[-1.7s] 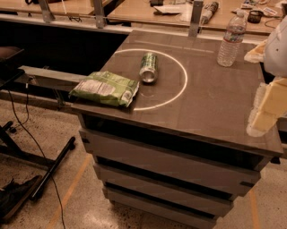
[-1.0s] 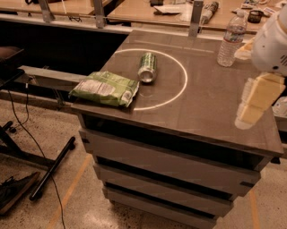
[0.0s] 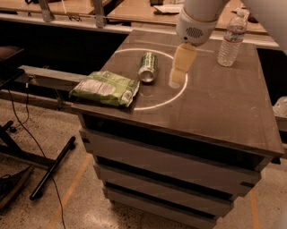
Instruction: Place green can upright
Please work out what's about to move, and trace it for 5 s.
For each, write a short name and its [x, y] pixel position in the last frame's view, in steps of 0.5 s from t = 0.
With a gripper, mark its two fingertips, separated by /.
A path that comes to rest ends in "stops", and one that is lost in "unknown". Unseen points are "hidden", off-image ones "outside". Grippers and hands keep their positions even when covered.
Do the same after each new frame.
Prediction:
robot gripper: [174, 86]/[184, 42] [161, 79]/[185, 42] [148, 73]/[186, 43] [142, 70]/[182, 42] [131, 65]/[174, 42] [129, 62]/[172, 46] [127, 59]/[170, 50] [126, 60]/[171, 57] [124, 64]/[171, 68] [124, 64]/[169, 68] [125, 62]/[167, 65]

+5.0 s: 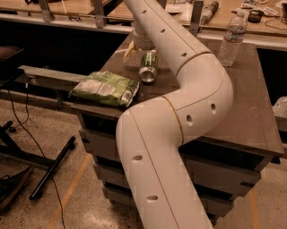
green can: [149, 68] [148, 67] [147, 67] [146, 67] [146, 66] [149, 59] [152, 53] [158, 51] [163, 48] [168, 43] [173, 38]
robot gripper: [125, 62]/[167, 65] [130, 64]/[163, 66] [135, 65]/[159, 66] [137, 64]/[157, 65] [136, 64]/[156, 64] [138, 55]/[159, 55] [139, 47]/[162, 47] [144, 42]/[168, 41] [148, 36]/[170, 35] [152, 29]/[172, 27] [157, 22]/[174, 19]

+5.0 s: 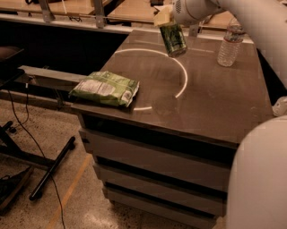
green can: [173, 38] [176, 36] [180, 34] [181, 35] [185, 36] [191, 36] [192, 38] [196, 40] [207, 44] [212, 50] [222, 57]
robot gripper: [157, 22]/[174, 19] [160, 19]/[176, 15] [164, 16]/[177, 11] [165, 16]/[178, 11] [171, 17]/[183, 11] [177, 19]/[188, 12] [178, 21]/[189, 13] [182, 24]/[192, 15] [193, 29]/[203, 20] [200, 34]/[209, 25] [211, 41]/[219, 31]

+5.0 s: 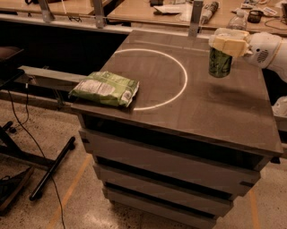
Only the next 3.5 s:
green can: [222, 57] [226, 62] [231, 66] [237, 69] [243, 72] [242, 77] stops
robot gripper: [211, 41]/[219, 31] [216, 47]/[224, 38] [222, 51]/[230, 42] [229, 55]/[237, 45] [236, 58]/[244, 48] [237, 69]/[250, 55] [243, 74]/[259, 51] [247, 74]/[264, 47]

